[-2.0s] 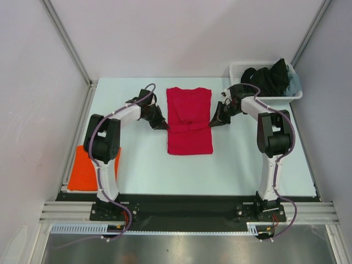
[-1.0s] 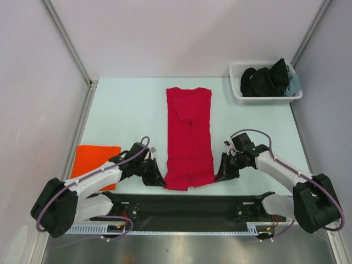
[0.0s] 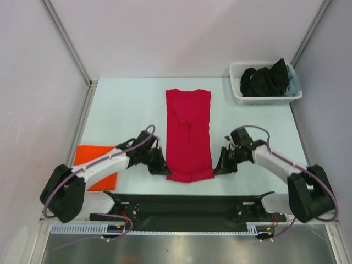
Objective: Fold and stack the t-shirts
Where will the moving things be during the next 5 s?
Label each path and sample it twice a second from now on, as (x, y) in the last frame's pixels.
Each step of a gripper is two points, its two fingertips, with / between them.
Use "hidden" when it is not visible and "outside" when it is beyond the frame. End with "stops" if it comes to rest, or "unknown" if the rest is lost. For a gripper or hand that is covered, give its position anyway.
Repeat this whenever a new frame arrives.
red t-shirt: (189, 136) (189, 130) (189, 123) stops
robot's left gripper: (171, 174)/(171, 174) (175, 129)/(175, 129) (170, 124)/(170, 124) (165, 121)/(168, 119) (173, 128)/(176, 127) (184, 134)/(187, 133) (176, 96)/(183, 95) (181, 133)/(183, 133) (177, 145)/(177, 145) (166, 153)/(169, 152) (176, 154)/(178, 153)
robot's right gripper: (214, 173)/(214, 173) (209, 131)/(209, 131) (210, 127)/(210, 127) (208, 117)/(212, 119) (210, 131)/(213, 132) (196, 132)/(202, 133) (198, 103)/(204, 103) (203, 130)/(204, 130) (199, 153)/(199, 153) (212, 157)/(212, 157) (199, 150)/(200, 151)

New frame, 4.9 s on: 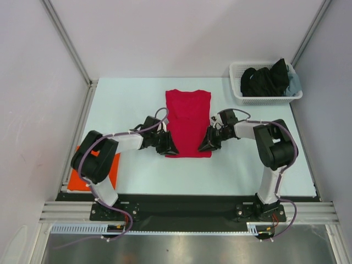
red t-shirt: (189, 124) (189, 124) (189, 124) (189, 124) (189, 124) (189, 124) (189, 124) (189, 125) (188, 127) (188, 145) (189, 147)
robot's left gripper: (176, 153)/(178, 153) (171, 154)/(174, 153) (174, 157)/(178, 156) (163, 160)/(171, 157) (164, 160)/(168, 154) (166, 163)/(169, 156) (168, 160)/(170, 155) (167, 157)/(169, 153) (166, 158)/(166, 158) (161, 179)/(161, 179) (157, 180)/(157, 180)
robot's right gripper: (199, 149)/(200, 150) (216, 155)/(217, 155) (186, 155)/(187, 156) (208, 153)/(215, 156) (208, 155)/(216, 165) (208, 152)/(211, 157) (208, 152)/(211, 156) (209, 152)/(211, 156) (210, 157)/(210, 157) (209, 183)/(209, 183) (208, 178)/(208, 178)

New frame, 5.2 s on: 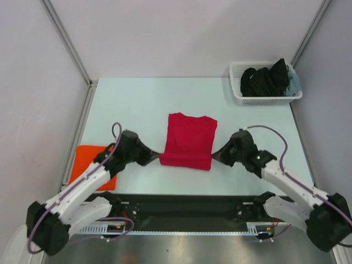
red t-shirt: (190, 141) (190, 136) (191, 134) (191, 133) stops
robot's left gripper: (159, 155)/(159, 155) (167, 123)/(167, 123) (171, 114)/(171, 114) (172, 112)/(172, 112) (169, 110)/(171, 107) (171, 112)/(175, 109) (185, 127)/(187, 125) (174, 138)/(177, 137) (181, 145)/(183, 144) (179, 125)/(183, 123) (178, 116)/(181, 113)
robot's right gripper: (213, 156)/(213, 156) (214, 127)/(214, 127) (214, 118)/(214, 118) (214, 118)/(214, 118) (214, 111)/(216, 112) (210, 116)/(212, 117) (195, 128)/(195, 128) (208, 137)/(208, 137) (195, 144)/(195, 144) (206, 118)/(206, 118) (209, 118)/(209, 118)

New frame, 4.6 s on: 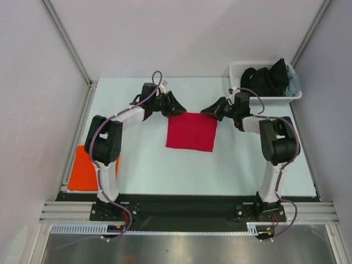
robot's left gripper: (182, 113)/(186, 111) (177, 115)/(180, 112) (155, 110)/(163, 105) (145, 157)/(153, 152) (141, 159)/(147, 155) (135, 161)/(141, 155) (138, 159)/(145, 147) (157, 149)/(163, 136) (171, 136)/(177, 122) (174, 125)/(177, 117) (171, 121)/(171, 121)
robot's right gripper: (201, 112)/(201, 112) (218, 117)/(218, 117) (223, 115)/(230, 120) (184, 150)/(198, 136) (190, 155)/(194, 145) (181, 155)/(184, 143) (183, 146)/(183, 145) (186, 140)/(186, 139) (187, 138)/(188, 137) (189, 139)/(189, 138) (191, 145)/(202, 131)

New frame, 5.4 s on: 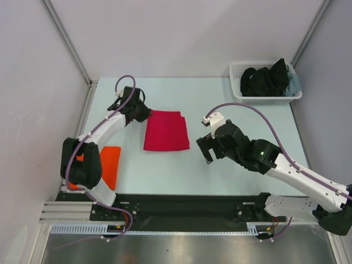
red t-shirt: (166, 131) (137, 136) (117, 140) (105, 141) (102, 140) (101, 142) (98, 143) (98, 147) (99, 151) (98, 157) (97, 164)
robot's left gripper: (151, 114)/(151, 114) (119, 117)/(119, 117) (97, 121)/(97, 121) (83, 123)/(83, 123) (80, 123)/(80, 123) (75, 128)/(75, 128) (72, 130)/(72, 130) (71, 134)/(71, 134) (71, 143)/(71, 143) (71, 161)/(71, 161) (74, 176)/(74, 176)
robot's right gripper: (203, 151)/(221, 139) (203, 154)/(219, 141) (203, 158)/(219, 144) (204, 159)/(219, 145) (202, 159)/(218, 146) (201, 161)/(216, 148) (201, 162)/(216, 149) (200, 163)/(215, 150) (199, 164)/(214, 151) (200, 164)/(214, 151) (198, 166)/(212, 153)

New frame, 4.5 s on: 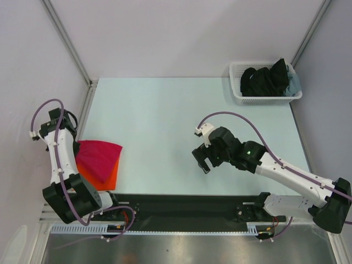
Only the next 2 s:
red t-shirt: (98, 158) (97, 164) (97, 166) (92, 167) (92, 167)
robot's left gripper: (71, 162)/(71, 162) (74, 177)/(74, 177) (71, 175)/(82, 157) (150, 154)/(166, 148) (163, 167)/(163, 166)
robot's right gripper: (200, 164)/(214, 151) (198, 166)/(212, 153) (198, 166)/(212, 153) (201, 168)/(217, 166) (210, 161)/(213, 169)

